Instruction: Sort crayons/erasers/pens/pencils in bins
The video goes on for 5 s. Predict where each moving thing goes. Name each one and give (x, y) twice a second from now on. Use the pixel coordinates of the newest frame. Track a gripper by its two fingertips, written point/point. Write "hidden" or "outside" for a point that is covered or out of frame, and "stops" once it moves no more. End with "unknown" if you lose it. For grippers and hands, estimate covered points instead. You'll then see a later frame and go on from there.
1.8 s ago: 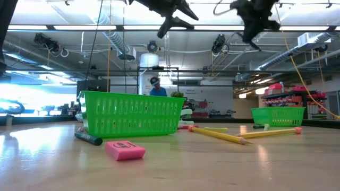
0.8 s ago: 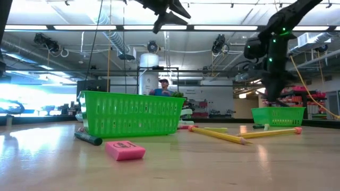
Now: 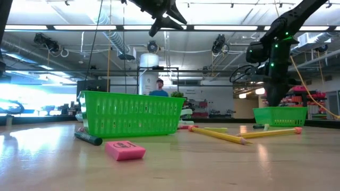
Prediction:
robot's left gripper: (184, 28)/(187, 22) (187, 19)/(190, 13) (182, 20)/(184, 16) (184, 16)/(187, 12) (161, 19)/(163, 16) (152, 22)/(154, 18) (152, 22)/(154, 18) (152, 22)/(154, 18) (142, 27)/(144, 23) (166, 14)/(169, 9) (179, 18)/(182, 12)
robot's right gripper: (271, 107)/(275, 107) (271, 103)/(275, 104) (262, 86)/(266, 88) (238, 64)/(241, 68) (229, 56)/(231, 61) (218, 62)/(220, 67) (235, 96)/(233, 98) (213, 89)/(209, 91) (206, 80)/(205, 84) (226, 60)/(228, 67) (233, 50)/(236, 57)

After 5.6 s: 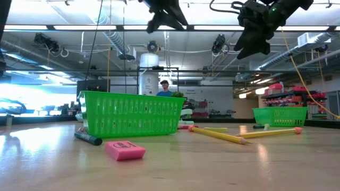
red crayon: (185, 127) (185, 127) (185, 127) (185, 127) (185, 127) (185, 127) (185, 127) (185, 127) (185, 127) (185, 127) (178, 125)
robot's left gripper: (184, 30)/(187, 25) (195, 60)/(198, 56) (187, 97)/(190, 94) (186, 112)/(189, 110) (185, 120)/(188, 119) (182, 129)/(185, 129) (181, 131)/(184, 131) (181, 132)/(181, 132) (180, 131)/(180, 131) (179, 131)/(180, 131) (176, 127)/(177, 127)
robot's right gripper: (234, 51)/(237, 59) (236, 53)/(239, 60) (246, 52)/(251, 61) (247, 45)/(251, 56) stops

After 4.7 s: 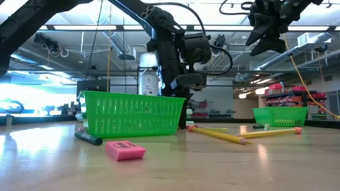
red crayon: (185, 127) (174, 123) hidden (144, 89) (137, 84) hidden hidden hidden hidden hidden hidden
robot's left gripper: (179, 130)/(180, 130) (173, 123)/(173, 123) (167, 100)/(167, 100) (146, 88)/(147, 88) (126, 86)/(126, 86) (114, 104)/(114, 104) (110, 108)/(111, 108) (125, 83)/(126, 83) (83, 78)/(84, 77) (66, 49)/(67, 47) (49, 14)/(49, 10)
robot's right gripper: (247, 45)/(250, 55) (247, 46)/(251, 56) (247, 46)/(251, 56) (247, 46)/(251, 56) (247, 46)/(251, 56) (246, 48)/(250, 57) (247, 47)/(251, 56) (247, 47)/(251, 57) (247, 47)/(251, 57) (249, 42)/(254, 54) (253, 42)/(264, 55)

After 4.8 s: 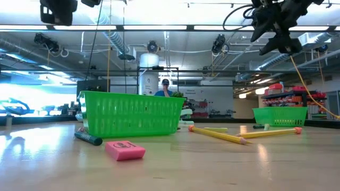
green crayon: hidden hidden hidden hidden hidden hidden hidden (6, 122) (83, 73) hidden hidden
robot's left gripper: (67, 23)/(67, 21) (42, 37)/(40, 26) (12, 89)/(10, 81) outside outside outside outside (1, 122)/outside (78, 72)/(80, 70) (137, 78)/(140, 76) (132, 111)/(136, 110)
robot's right gripper: (252, 42)/(260, 55) (259, 41)/(269, 55) (256, 45)/(265, 58) (261, 42)/(266, 56) stops

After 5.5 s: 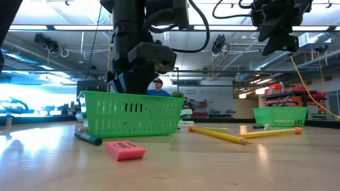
robot's left gripper: (134, 118)/(138, 118) (133, 118)/(142, 117) (148, 80)/(158, 76) (155, 25)/(163, 18) outside outside outside outside outside outside outside
robot's right gripper: (260, 42)/(264, 56) (259, 42)/(263, 55) (258, 42)/(260, 55) (254, 54)/(254, 66) (234, 60)/(235, 73) (221, 70)/(224, 82) (180, 65)/(184, 72) (189, 93)/(194, 98) (222, 114)/(217, 114) (212, 120)/(206, 120) (220, 132)/(214, 130)

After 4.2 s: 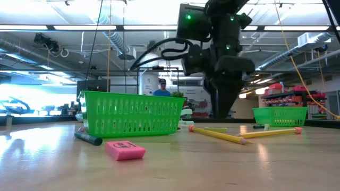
yellow crayon: (215, 130) (215, 130) (214, 130) (212, 129) (209, 128) (213, 129) (204, 102) (192, 71) (150, 59) (134, 87) hidden
yellow pencil with eraser cap: (219, 135) (219, 135) (218, 135) (215, 135) (212, 135) (214, 135) (216, 136) stops
robot's right gripper: (222, 121)/(216, 120) (208, 121)/(203, 120) (221, 134)/(217, 132) (219, 135)/(217, 134) (216, 132)/(215, 132) (217, 130)/(216, 130) (224, 118)/(222, 118) (195, 71)/(195, 74) (145, 46)/(146, 51) (140, 95)/(141, 98) (142, 111)/(142, 112)

